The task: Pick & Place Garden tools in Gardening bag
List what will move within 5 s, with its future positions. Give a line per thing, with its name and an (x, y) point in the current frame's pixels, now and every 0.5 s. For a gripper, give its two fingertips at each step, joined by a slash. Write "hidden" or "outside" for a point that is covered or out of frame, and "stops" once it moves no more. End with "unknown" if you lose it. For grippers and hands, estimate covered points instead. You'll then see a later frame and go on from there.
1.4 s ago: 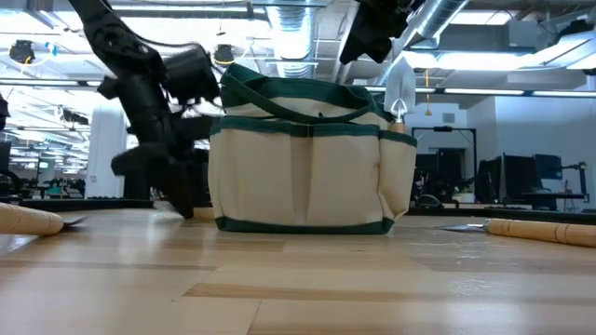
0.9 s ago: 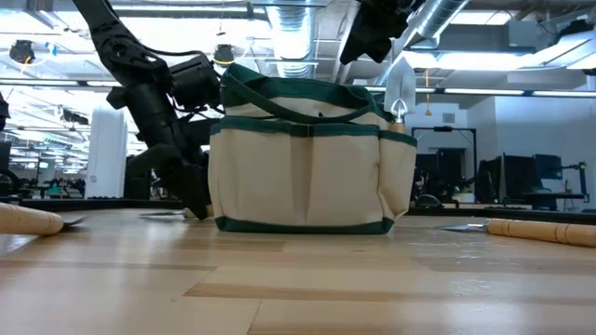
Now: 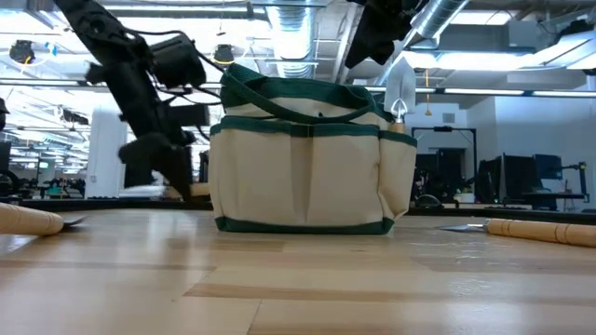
wide wooden-handled trowel: (171, 191) (198, 150) (225, 110) (251, 70) hidden hidden hidden hidden hidden hidden (280, 62)
robot's left gripper: (191, 193)/(190, 195) (197, 129)/(197, 130) (235, 87)/(235, 88) (261, 72)/(260, 72) (273, 89)/(273, 89) (276, 94)/(276, 95) (278, 93)/(278, 93) (279, 92)/(279, 92) (280, 92)/(280, 92) (268, 48)/(269, 47) (232, 26)/(233, 22)
robot's right gripper: (346, 62)/(346, 62) (355, 28)/(355, 28) (349, 35)/(349, 35) (330, 10)/(329, 11) (318, 52)/(318, 52) (299, 81)/(300, 77) (296, 87)/(297, 82) (297, 92)/(298, 87) (299, 93)/(299, 91) (301, 94)/(301, 92) (315, 50)/(316, 49)

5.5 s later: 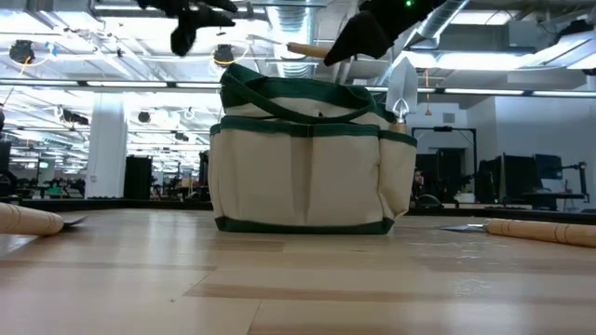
wide wooden-handled trowel: (296, 47) (297, 47) (297, 48) (297, 48) (297, 47) (297, 44) (297, 36) (254, 48) (216, 58) (205, 60) (200, 64)
robot's left gripper: (236, 24)/(237, 12) (252, 28)/(252, 15) (254, 30)/(255, 16) (254, 40)/(255, 28) (259, 38)/(260, 24) (258, 29)/(258, 29) (258, 25)/(258, 25) (235, 14)/(235, 14) (197, 48)/(197, 48) (175, 29)/(175, 28) (160, 45)/(160, 45)
robot's right gripper: (326, 59)/(327, 57) (327, 59)/(329, 57) (327, 59)/(329, 57) (327, 59)/(329, 56) (327, 59)/(329, 57) (327, 59)/(329, 56) (328, 65)/(332, 59) (344, 65)/(349, 55) (371, 44)/(371, 45) (380, 60)/(380, 61) (376, 72)/(376, 72)

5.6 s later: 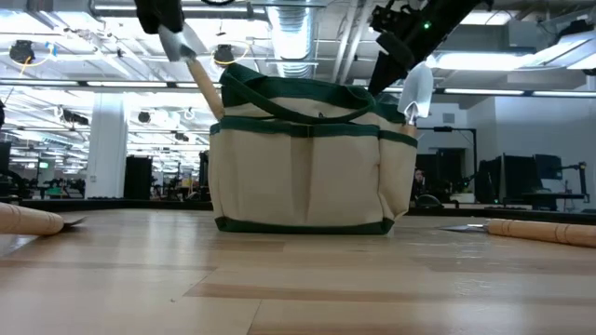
wide wooden-handled trowel: (195, 70) (200, 95) (211, 113) (220, 120) (224, 126) stops
robot's left gripper: (179, 32)/(179, 32) (189, 61)/(189, 61) (211, 75)/(211, 75) (222, 86)/(222, 86) (227, 76)/(224, 66) (213, 25)/(211, 16) outside outside (202, 12)/(201, 12) (176, 9)/(176, 9) (175, 15)/(175, 14)
robot's right gripper: (367, 93)/(367, 93) (370, 86)/(370, 86) (370, 86)/(370, 86) (370, 86)/(370, 86) (372, 88)/(372, 88) (370, 84)/(370, 84) (385, 49)/(385, 49) (417, 63)/(417, 63) (433, 67)/(433, 67) (433, 77)/(433, 77) (465, 97)/(465, 97)

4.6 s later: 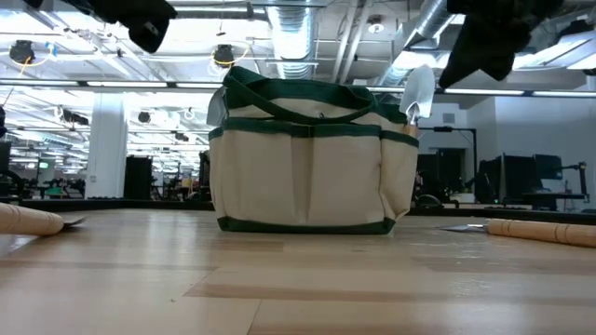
steel trowel with grooved wooden handle: (521, 231) (521, 231) (521, 231) (521, 231) (521, 231) (521, 231) (521, 231) (519, 231) (491, 201) (489, 154) (464, 107)
robot's left gripper: (175, 13)/(174, 13) (176, 15)/(175, 14) (177, 10)/(177, 10) (181, 10)/(181, 10) (182, 11)/(182, 10) (182, 10)/(182, 10) (182, 10)/(182, 10) (182, 10)/(182, 10) (186, 7)/(186, 7) (188, 0)/(188, 0) outside
robot's right gripper: (439, 83)/(439, 83) (469, 104)/(469, 104) (474, 106)/(474, 106) (462, 99)/(462, 99) (526, 136)/(526, 136) (553, 201)/(558, 204) (549, 246)/(568, 248) (562, 251)/(568, 250) (528, 212)/(532, 212) (510, 165)/(516, 165) (487, 127)/(491, 127)

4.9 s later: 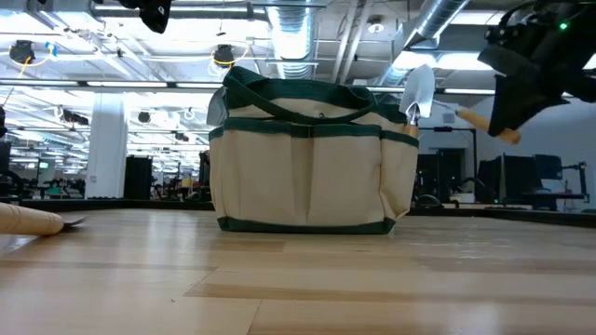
steel trowel with grooved wooden handle: (470, 117) (438, 64) (405, 12) (354, 19) (326, 25) (320, 25) (319, 26) (318, 26) hidden hidden hidden
robot's left gripper: outside (202, 6)/(202, 1) (242, 25)/(240, 12) (270, 16)/outside outside outside (298, 5)/outside outside outside outside outside
robot's right gripper: (491, 134)/(495, 134) (453, 58)/(457, 60) (418, 19)/(421, 21) (376, 44)/(379, 44) (341, 55)/(345, 54) (340, 54)/(344, 53) (341, 55)/(344, 54) (337, 56)/(342, 54) (368, 29)/(379, 26) (407, 20)/(407, 20) (407, 31)/(407, 31)

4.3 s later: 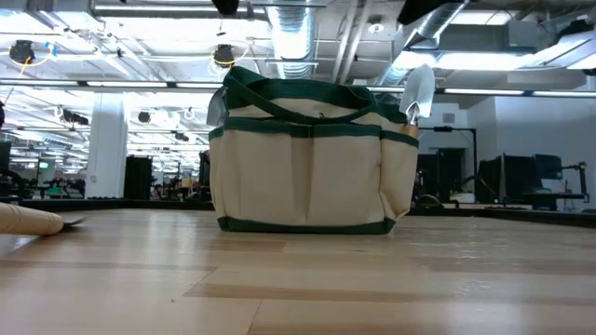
steel trowel with grooved wooden handle: hidden hidden hidden (310, 49) (303, 52) (302, 37) (306, 28) (306, 50) (303, 39) (297, 41) (294, 44)
robot's left gripper: outside outside (298, 8)/(298, 8) outside (282, 5)/(282, 5) outside outside (288, 4)/(288, 4) outside outside outside
robot's right gripper: (399, 18)/(403, 19) (405, 29)/(406, 29) (408, 32)/(408, 32) (408, 32)/(408, 32) (408, 33)/(408, 33) (408, 33)/(408, 33) (408, 33)/(408, 33) (410, 40)/(410, 40) (383, 31)/(383, 31) (354, 135)/(354, 135) (343, 107)/(343, 107)

